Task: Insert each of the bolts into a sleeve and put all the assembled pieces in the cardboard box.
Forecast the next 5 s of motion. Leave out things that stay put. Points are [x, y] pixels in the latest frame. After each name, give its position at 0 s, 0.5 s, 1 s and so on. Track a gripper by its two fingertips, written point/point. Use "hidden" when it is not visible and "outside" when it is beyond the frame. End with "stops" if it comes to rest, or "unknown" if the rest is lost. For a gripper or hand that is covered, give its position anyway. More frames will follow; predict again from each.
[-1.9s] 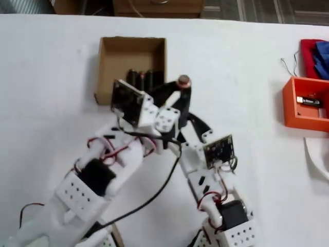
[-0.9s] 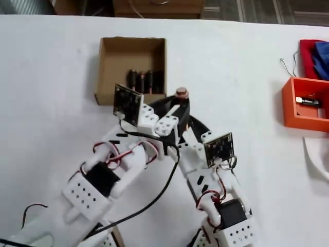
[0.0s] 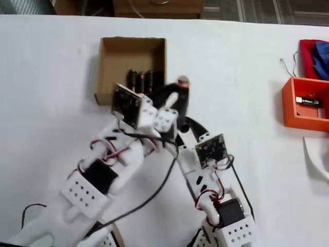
copper-colored bolt: [182, 93] [141, 113] [99, 132] [73, 143] stops
black sleeve: [184, 127] [182, 135] [180, 143] [178, 147] [176, 146] [174, 146] stops
left gripper: [177, 84]/[188, 88] [134, 106]/[145, 108] [92, 128]/[102, 128] [66, 140]/[76, 138] stops
right gripper: [177, 123]/[188, 119] [176, 133]/[186, 129] [175, 143]/[185, 139] [173, 148]/[183, 145] [171, 147]/[181, 143] [169, 147]/[179, 143] [169, 146]/[180, 142] [168, 145]/[180, 141] [168, 145]/[180, 141] [168, 145]/[179, 141] [168, 142]/[178, 138]

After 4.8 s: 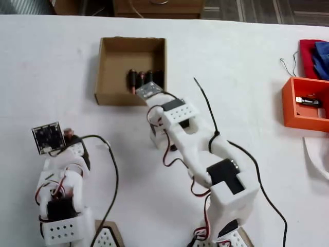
copper-colored bolt: [73, 141] [72, 143] [71, 144] [68, 146] [79, 123] [130, 80] [167, 77] [175, 75] [173, 75] [178, 69] [183, 72]
black sleeve: [172, 144] hidden hidden [171, 121] [178, 112] [180, 114] [181, 114] [181, 114] [181, 115] [182, 115] [185, 114]
left gripper: [65, 138]/[76, 136] [64, 140]/[75, 138] [63, 142]/[74, 140] [60, 144]/[71, 142] [70, 118]/[81, 117] [124, 74]/[135, 75] [161, 70]/[173, 72] [170, 67]/[181, 69] [167, 65]/[178, 67] [173, 58]/[184, 60] [178, 61]/[190, 64]
right gripper: [168, 145]/[178, 141] [168, 137]/[178, 133] [168, 129]/[178, 124] [167, 121]/[177, 117] [170, 112]/[184, 108] [173, 112]/[186, 109] [174, 112]/[187, 109] [174, 112]/[187, 109] [174, 113]/[187, 109] [174, 113]/[188, 109] [178, 111]/[191, 108]

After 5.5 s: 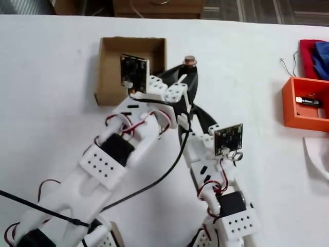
copper-colored bolt: [189, 76] [191, 79] [192, 79] [193, 82] [192, 83] [189, 83] [187, 83] [190, 90] [190, 90] [191, 96] hidden
left gripper: [184, 65]/[196, 68] [186, 68]/[197, 71] [188, 69]/[199, 72] [189, 71]/[200, 75] [188, 72]/[199, 76] [185, 72]/[196, 76] [181, 73]/[193, 76] [185, 80]/[197, 83] [185, 80]/[197, 83] [187, 86]/[198, 91] [179, 90]/[199, 95]

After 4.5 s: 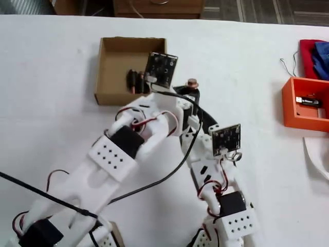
copper-colored bolt: [191, 96] hidden [189, 113] [194, 103] [192, 76] [178, 56] hidden hidden [121, 80] stops
black sleeve: hidden [189, 115] [189, 115] [194, 105] [201, 90] hidden hidden hidden hidden hidden hidden
left gripper: [187, 86]/[198, 91] [179, 90]/[199, 95] [157, 82]/[177, 86] [90, 101]/[106, 100] [56, 151]/[67, 149] [64, 167]/[73, 165] stops
right gripper: [183, 111]/[196, 108] [183, 112]/[196, 108] [182, 111]/[195, 108] [187, 100]/[200, 98] [187, 72]/[199, 69] [168, 55]/[180, 53] [148, 64]/[159, 62] [128, 74]/[139, 72] [119, 80]/[130, 78] [116, 82]/[127, 80] [116, 83]/[127, 81]

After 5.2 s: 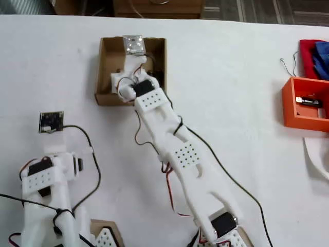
left gripper: [64, 167]/[73, 165] [64, 167]/[73, 165] [64, 167]/[73, 165] [58, 145]/[69, 144] [86, 147]/[99, 149] [90, 164]/[102, 166] [90, 173]/[98, 174] [93, 173]/[99, 175] stops
right gripper: [116, 83]/[127, 81] [115, 83]/[128, 81] [119, 64]/[132, 62] [182, 53]/[196, 52] [207, 107]/[220, 108] [213, 157]/[225, 158] [210, 177]/[218, 178] [206, 179]/[213, 178] [205, 179]/[212, 178] [213, 179]/[219, 179] [213, 179]/[219, 180]

